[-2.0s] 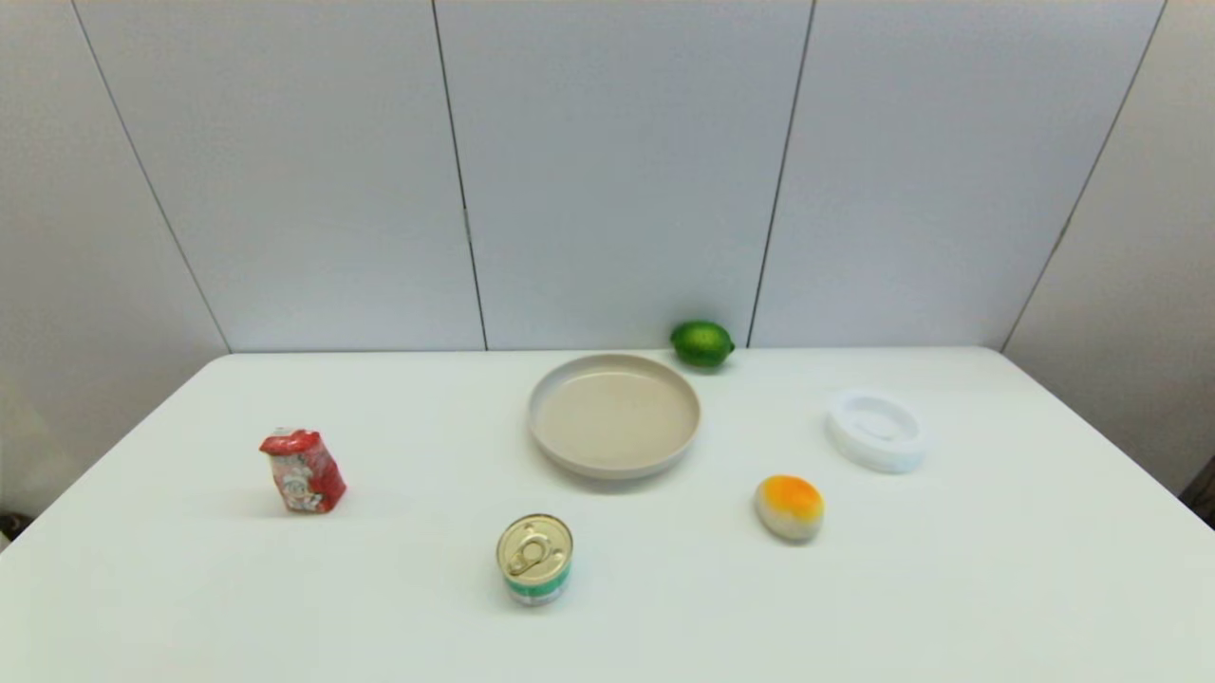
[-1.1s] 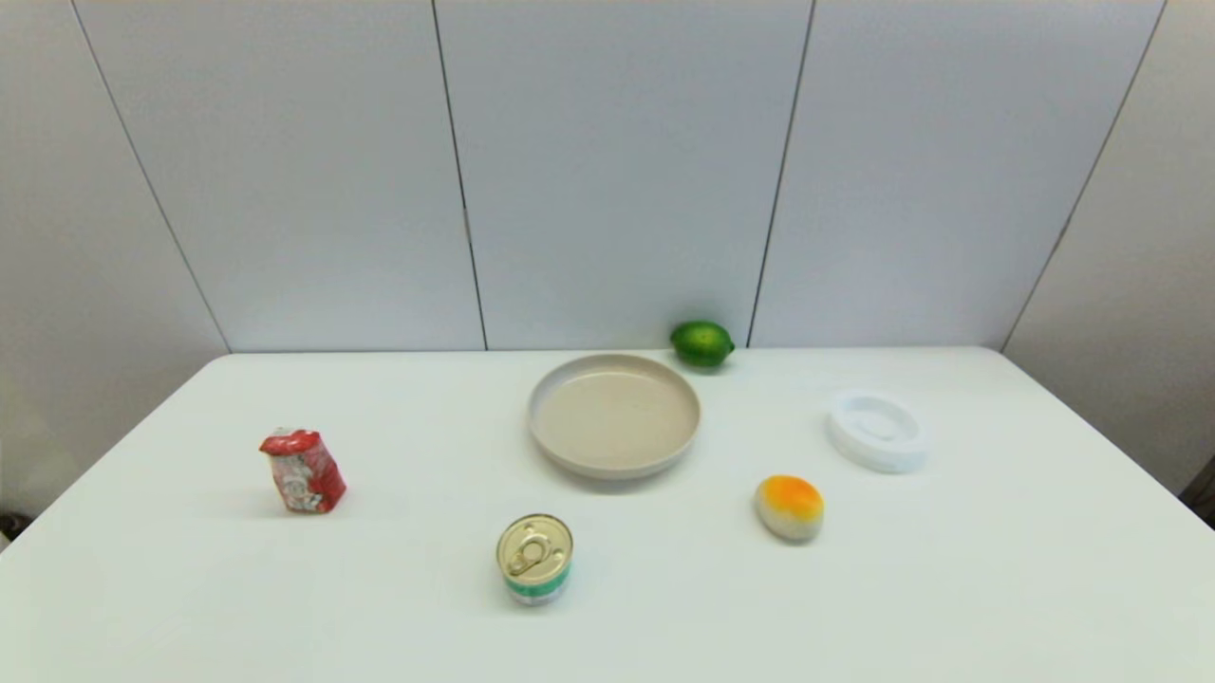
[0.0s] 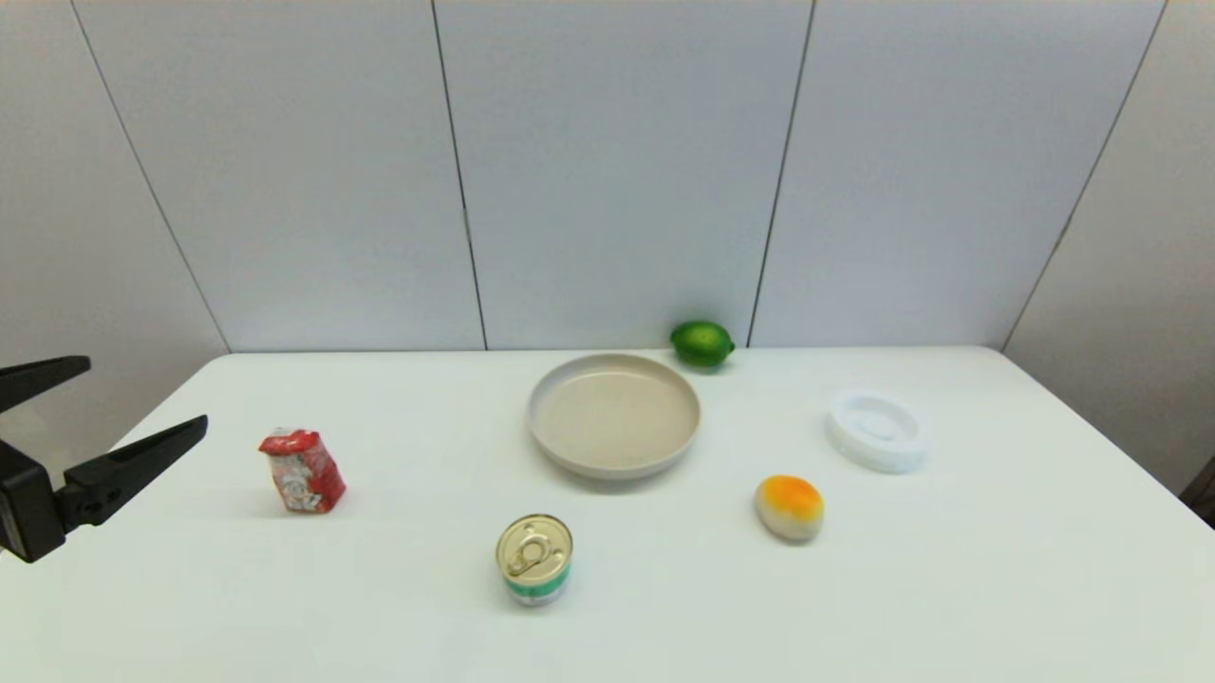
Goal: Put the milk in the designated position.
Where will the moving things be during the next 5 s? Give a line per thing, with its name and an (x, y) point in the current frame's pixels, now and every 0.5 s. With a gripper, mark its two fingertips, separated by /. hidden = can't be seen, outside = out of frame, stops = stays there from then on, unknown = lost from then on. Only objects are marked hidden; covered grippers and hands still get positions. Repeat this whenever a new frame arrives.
red milk carton: (304, 471) (304, 471) (304, 471) (304, 471) (305, 468) (305, 465) (305, 457) (303, 448) (308, 445) (344, 478) (345, 481)
robot's left gripper: (86, 375)/(202, 427) (190, 397)/(240, 482) (189, 421)/(225, 501) (223, 432)/(251, 509) (282, 418)/(300, 491) (308, 423)/(322, 490) (318, 441)/(325, 475) (325, 451)/(328, 465) (323, 443)/(325, 457) (349, 489)/(361, 503) (344, 482)/(361, 492)

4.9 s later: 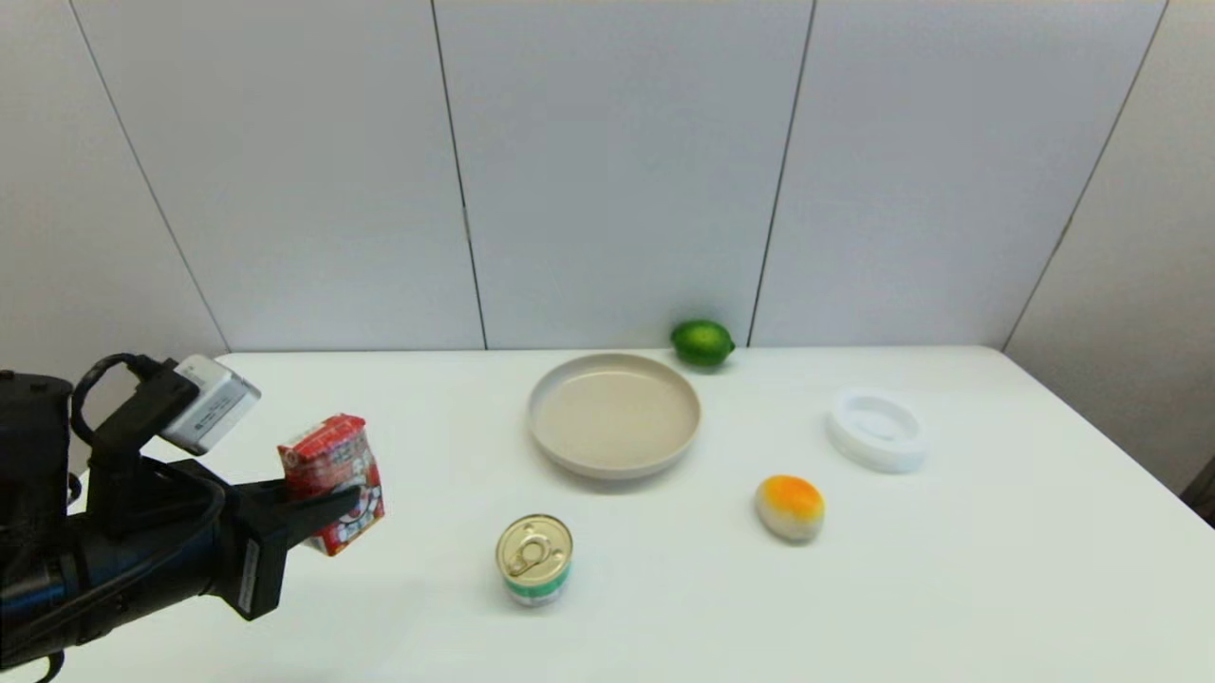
red milk carton: (332, 484) (382, 475) (428, 494) (455, 505) (452, 508) (448, 521) stops
robot's left gripper: (336, 490)/(353, 500) (381, 478)/(400, 485) (428, 506)/(446, 514) (460, 507)/(477, 515) (453, 514)/(470, 521) (446, 509)/(477, 522) (426, 495)/(492, 521) (355, 488)/(441, 524) (105, 514)/(227, 546) outside/(91, 642) outside/(35, 673)

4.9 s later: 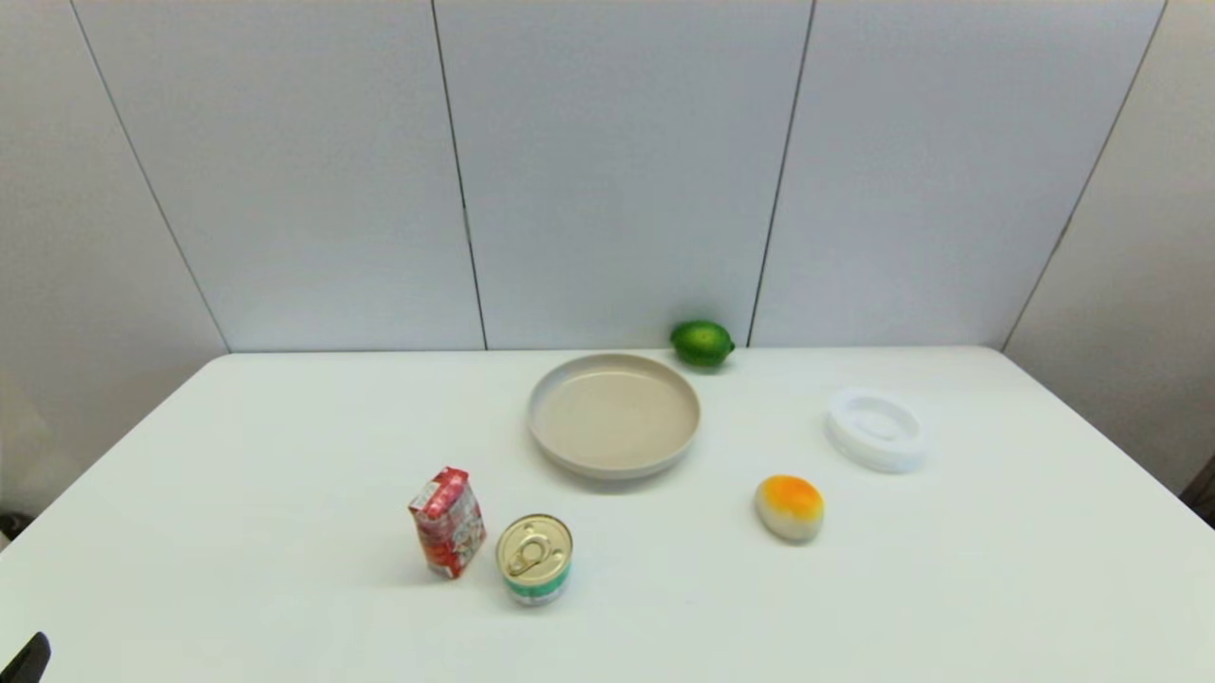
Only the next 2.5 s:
robot's left gripper: outside/(45, 649) outside outside stops

